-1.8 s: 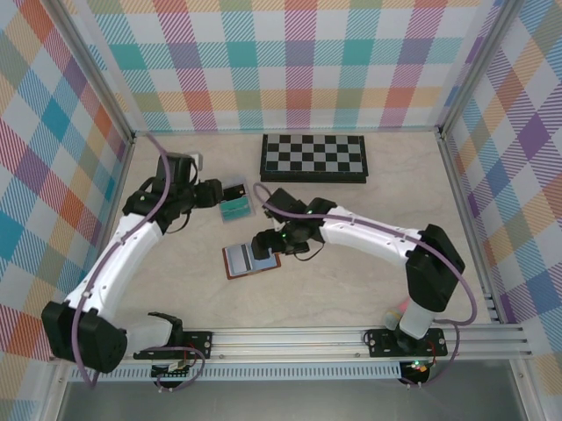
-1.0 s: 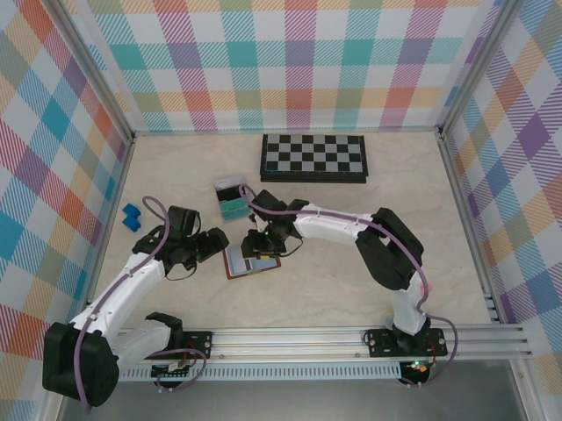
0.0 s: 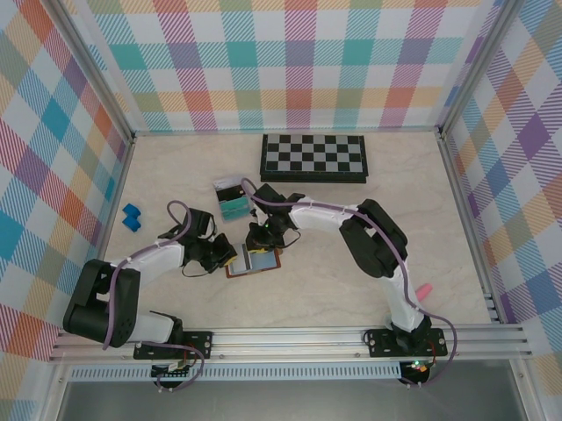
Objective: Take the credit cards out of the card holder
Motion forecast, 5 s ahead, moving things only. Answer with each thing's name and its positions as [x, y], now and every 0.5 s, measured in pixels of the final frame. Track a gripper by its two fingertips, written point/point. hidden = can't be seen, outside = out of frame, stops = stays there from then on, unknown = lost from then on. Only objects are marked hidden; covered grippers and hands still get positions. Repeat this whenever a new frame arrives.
white card with black stripe: [241, 258] [241, 258] [241, 258] [241, 258] [241, 258] [244, 258] [245, 256] [246, 255] [246, 256] [253, 254] [259, 249]
robot's left gripper: [234, 257]/[235, 256] [232, 256]/[232, 255] [232, 260]/[232, 259] [232, 259]/[232, 259] [230, 256]/[231, 255] [233, 253]/[233, 253] [233, 253]/[233, 253] [233, 253]/[233, 253] [233, 253]/[233, 253] [233, 253]/[233, 253] [230, 250]/[238, 244]
robot's right gripper: [249, 251]/[253, 251] [248, 252]/[251, 253] [248, 252]/[251, 253] [248, 252]/[250, 253] [250, 252]/[250, 252] [252, 252]/[252, 252] [254, 249]/[254, 249] [250, 252]/[256, 253] [252, 251]/[253, 251] [262, 250]/[262, 250] [268, 244]/[268, 244]

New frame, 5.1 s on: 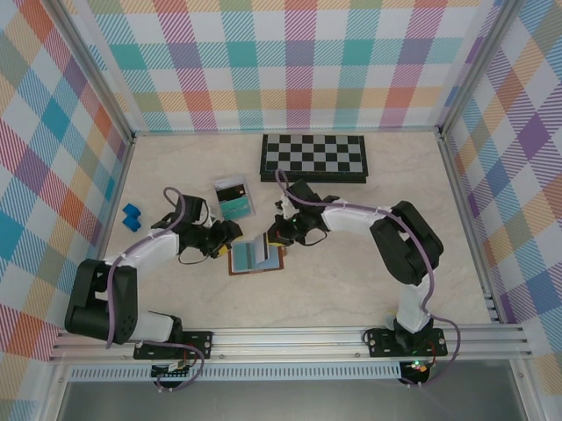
white card with black stripe: [260, 247] [259, 233] [253, 225] [249, 227] [243, 213] [234, 174] [230, 158] [231, 172] [230, 178] stops
robot's left gripper: [230, 246]/[241, 236] [242, 241]/[252, 224] [251, 229]/[255, 220] [252, 225]/[252, 225] [236, 218]/[236, 218] [227, 176]/[227, 176] [228, 162]/[228, 162] [228, 172]/[228, 172] [227, 180]/[227, 180] [227, 176]/[227, 176] [227, 174]/[228, 179]
robot's right gripper: [268, 242]/[268, 242] [268, 229]/[268, 229] [262, 222]/[262, 222] [265, 223]/[265, 223] [271, 218]/[290, 229] [294, 212]/[316, 224] [301, 212]/[323, 225] stops

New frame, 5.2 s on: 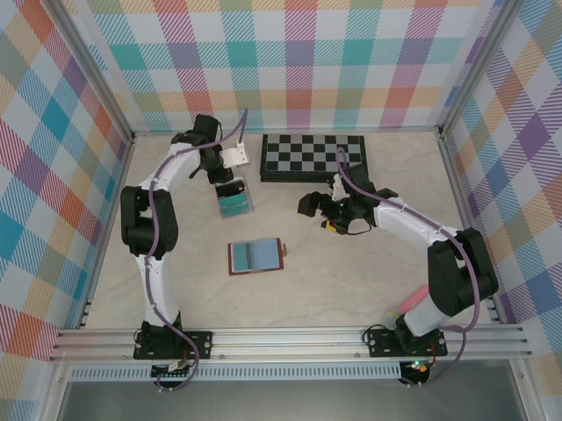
robot's left gripper: [227, 170]/[229, 176] [219, 155]/[227, 163] [190, 193]/[212, 186] [182, 213]/[209, 196] [196, 251]/[215, 234] [225, 259]/[232, 251] [234, 256]/[239, 252] [234, 259]/[239, 255] [234, 259]/[239, 256] [237, 258]/[241, 255] [239, 256]/[239, 256]
robot's right gripper: [299, 212]/[321, 225] [276, 221]/[302, 225] [247, 252]/[274, 246] [245, 256]/[270, 247] [251, 257]/[272, 248] [254, 255]/[273, 248] stops

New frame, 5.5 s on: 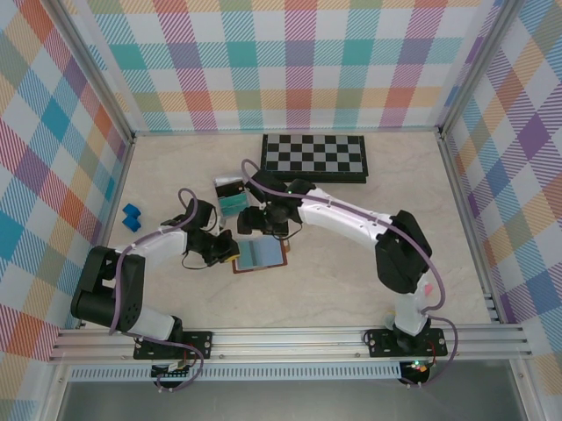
teal credit card: [244, 255] [248, 255] [257, 253] [266, 251] [270, 251] [270, 251] [270, 251] [270, 251] [269, 253] [267, 253] [264, 254]
robot's left gripper: [239, 255]/[239, 254] [245, 253]/[252, 248] [254, 245]/[259, 240] [262, 242]/[268, 235] [251, 243]/[255, 239] [255, 245]/[257, 244] [257, 250]/[260, 248] [259, 250]/[261, 248] [260, 251]/[260, 251] [256, 256]/[256, 256] [252, 255]/[252, 255]
robot's right gripper: [244, 231]/[267, 232] [261, 235]/[286, 239] [280, 236]/[304, 241] [282, 235]/[301, 238] [274, 237]/[280, 237] [274, 241]/[277, 241] [277, 246]/[278, 246] [276, 246]/[278, 246] [277, 246]/[278, 246] [277, 247]/[277, 246] [270, 243]/[271, 243]

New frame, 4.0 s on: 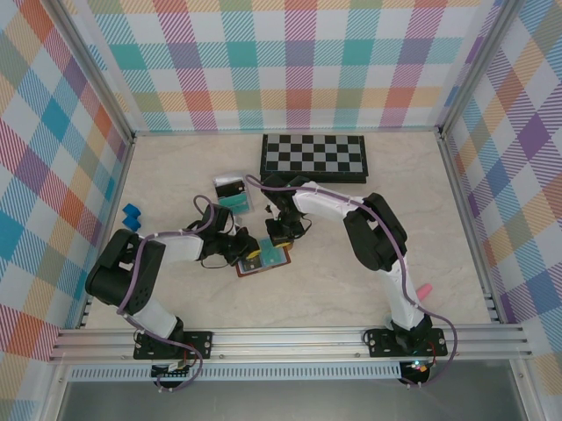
teal credit card: [269, 253] [267, 253] [264, 254] [263, 255] [263, 255] [261, 255] [253, 254] [242, 244] [253, 225] [257, 216] [258, 208]
robot's left gripper: [260, 251]/[261, 251] [256, 256]/[256, 256] [252, 255]/[252, 255] [248, 254]/[251, 251] [251, 255]/[256, 250] [254, 254]/[256, 253] [244, 252]/[244, 252] [232, 239]/[232, 239] [246, 219]/[246, 219] [250, 213]/[250, 213] [250, 206]/[250, 205]
robot's right gripper: [277, 246]/[278, 246] [277, 247]/[277, 246] [270, 243]/[271, 243] [271, 250]/[272, 250] [270, 250]/[271, 250] [270, 251]/[271, 250] [269, 250]/[270, 250] [257, 227]/[271, 228] [262, 221]/[278, 227] [263, 215]/[268, 218] [266, 210]/[266, 210]

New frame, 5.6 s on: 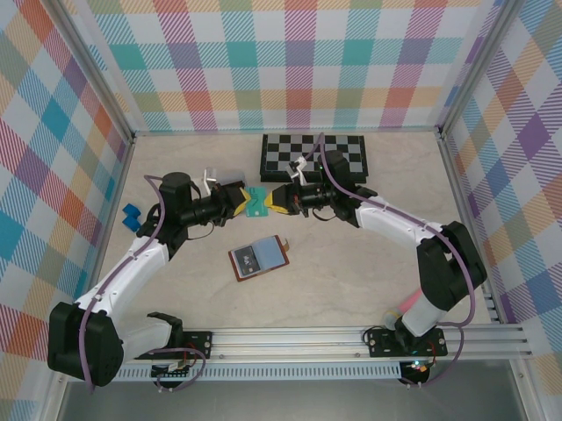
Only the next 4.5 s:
teal credit card: [256, 202] [256, 204] [248, 196] [240, 188] [234, 184] [234, 193] [233, 197] stops
robot's left gripper: [250, 199]/[251, 197] [253, 200]/[253, 200] [232, 206]/[232, 206] [226, 187]/[226, 187] [234, 184]/[234, 184] [233, 190]/[233, 190] [236, 192]/[236, 192] [236, 194]/[236, 197] [232, 175]/[235, 180] [221, 181]/[231, 183]
robot's right gripper: [264, 204]/[265, 205] [263, 207]/[265, 209] [277, 209]/[297, 214] [303, 208]/[331, 215] [309, 214]/[338, 221] [309, 215]/[337, 223] [308, 217]/[336, 225] [307, 217]/[335, 225] [307, 218]/[334, 226] [274, 239]/[298, 239]

